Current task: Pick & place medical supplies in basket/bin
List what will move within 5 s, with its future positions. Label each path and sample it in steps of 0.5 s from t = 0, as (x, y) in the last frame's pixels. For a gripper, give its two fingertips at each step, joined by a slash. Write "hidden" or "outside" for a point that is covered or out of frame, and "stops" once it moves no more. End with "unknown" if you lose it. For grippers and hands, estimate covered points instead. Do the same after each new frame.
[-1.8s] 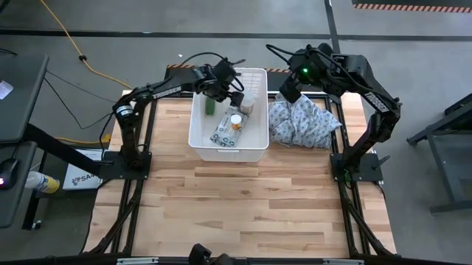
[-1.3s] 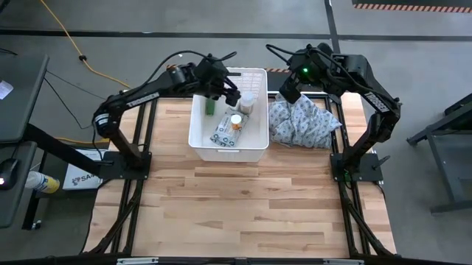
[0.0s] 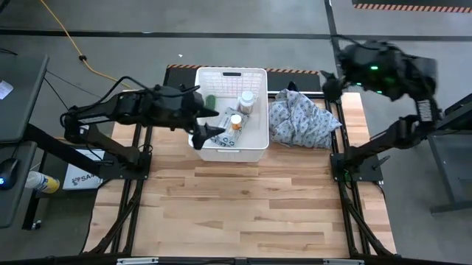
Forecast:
robot's left gripper: (219, 113)/(225, 130) (211, 129)/(213, 151) (202, 130)/(206, 153) (189, 134)/(189, 153) (182, 140)/(179, 159) (178, 142)/(175, 160) (175, 142)/(171, 159) (174, 144)/(170, 160) (179, 147)/(175, 163) stops
robot's right gripper: (318, 72)/(333, 57) (342, 74)/(357, 59) (346, 93)/(359, 80) (352, 105)/(361, 93) (351, 102)/(362, 92) (346, 116)/(352, 102) (352, 119)/(358, 105) (367, 127)/(371, 113) (342, 132)/(345, 119) (325, 136)/(327, 123) (318, 136)/(320, 124)

